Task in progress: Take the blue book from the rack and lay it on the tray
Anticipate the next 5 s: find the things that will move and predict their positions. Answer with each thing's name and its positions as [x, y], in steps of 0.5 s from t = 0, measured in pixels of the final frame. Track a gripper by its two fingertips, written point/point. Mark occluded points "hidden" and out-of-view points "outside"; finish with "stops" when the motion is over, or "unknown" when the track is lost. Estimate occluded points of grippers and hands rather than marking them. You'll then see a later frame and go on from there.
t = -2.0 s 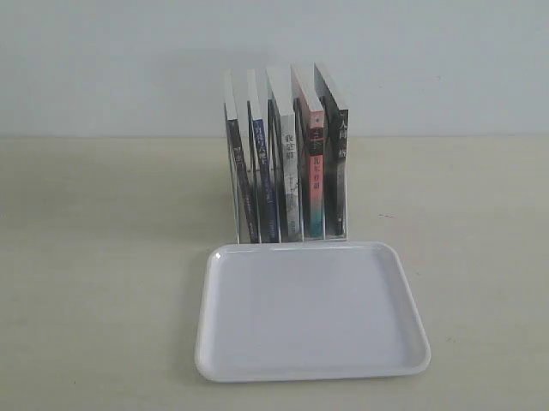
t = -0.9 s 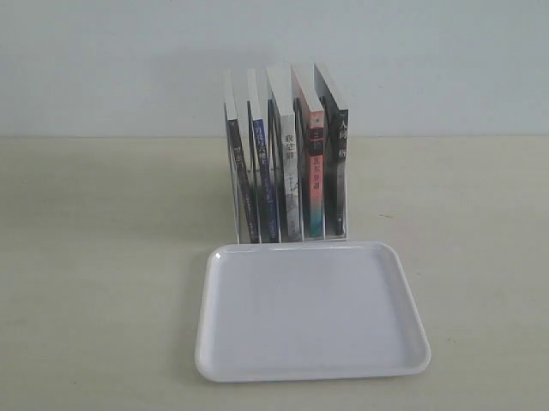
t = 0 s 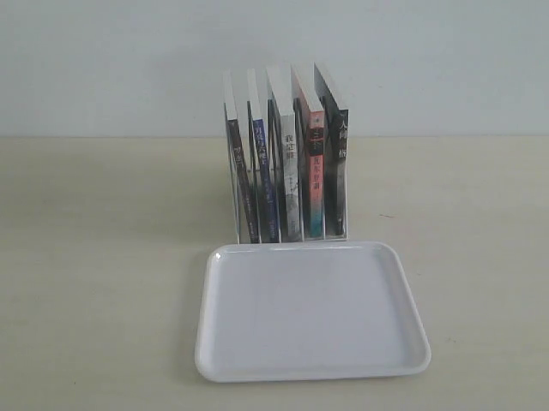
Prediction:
black book: [333, 149] [333, 149] [333, 149] [333, 149] [333, 149] [333, 149] [333, 149] [333, 149] [332, 148] [335, 115] [337, 111]
robot's right gripper: outside outside outside [441, 45]/[442, 45] [341, 65]/[376, 65] [325, 97]/[358, 98] [318, 116]/[350, 117] [316, 118]/[347, 119] [328, 124]/[336, 124] [333, 64]/[342, 64] [337, 67]/[346, 66]

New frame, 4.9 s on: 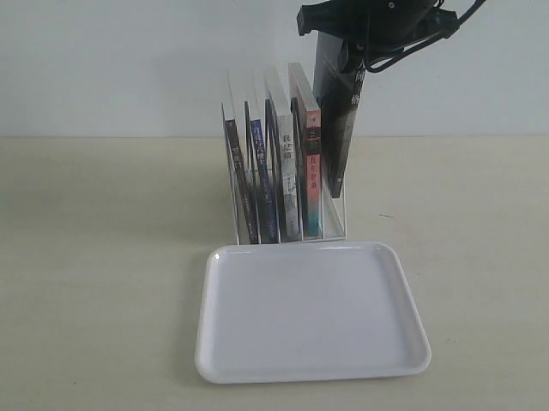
black book: [337, 109] [337, 122] [338, 136] [338, 149] stops
thin dark brown book: [239, 159] [239, 159] [239, 159] [239, 159] [239, 159] [239, 159] [239, 159] [240, 159] [240, 159] [242, 150] [244, 138]
robot's right gripper: [337, 67]/[346, 66] [337, 68]/[346, 68] [327, 103]/[336, 102] [318, 114]/[352, 110] [305, 60]/[328, 58] [229, 59]/[229, 59] [206, 88]/[214, 86] [193, 102]/[229, 94] [204, 135]/[238, 127] [226, 146]/[234, 143] [231, 86]/[240, 84]

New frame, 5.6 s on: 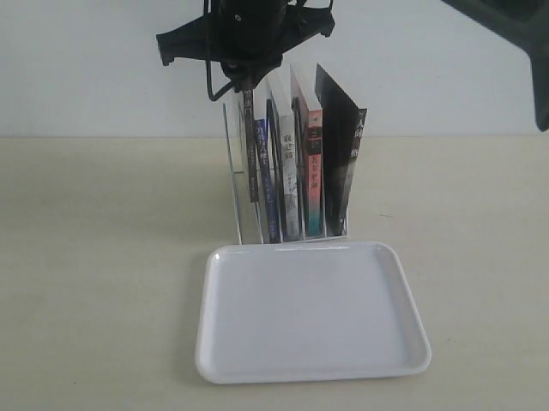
blue book: [265, 158] [265, 158] [268, 158] [267, 158] [264, 158] [264, 158] [265, 158] [265, 158] [269, 155] [272, 120] [273, 105]
thin dark brown book: [247, 123] [246, 141] [244, 156] stops
robot's right gripper: [231, 87]/[241, 85] [227, 102]/[237, 100] [211, 116]/[248, 107] [246, 61]/[262, 57] [246, 80]/[247, 79] [230, 102]/[258, 92] [237, 118]/[262, 109] [240, 137]/[263, 128] [249, 135]/[258, 132] [258, 74]/[268, 70] [258, 69]/[268, 66]

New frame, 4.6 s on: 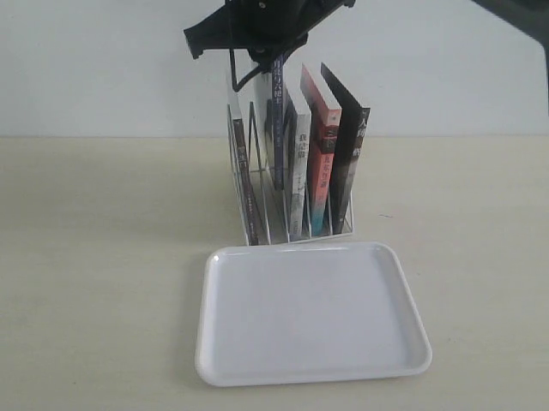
blue book: [273, 110] [274, 104] [289, 4] [389, 67] [488, 129] [439, 180] [380, 217] [361, 235] [357, 260] [351, 284] [334, 297]
robot's right gripper: [259, 69]/[269, 65] [260, 59]/[270, 55] outside outside outside [442, 169]/[456, 163] [329, 175]/[340, 167] [320, 196]/[330, 188] [309, 244]/[318, 235] [270, 290]/[304, 271] [239, 268]/[278, 253]

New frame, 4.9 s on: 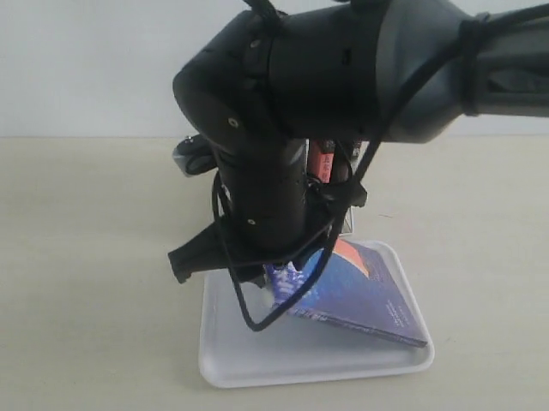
blue book: [341, 295] [305, 309] stops
robot's right gripper: [252, 284]/[289, 267] [245, 222]/[247, 221] [403, 209]/[404, 208] outside outside outside outside outside outside outside outside

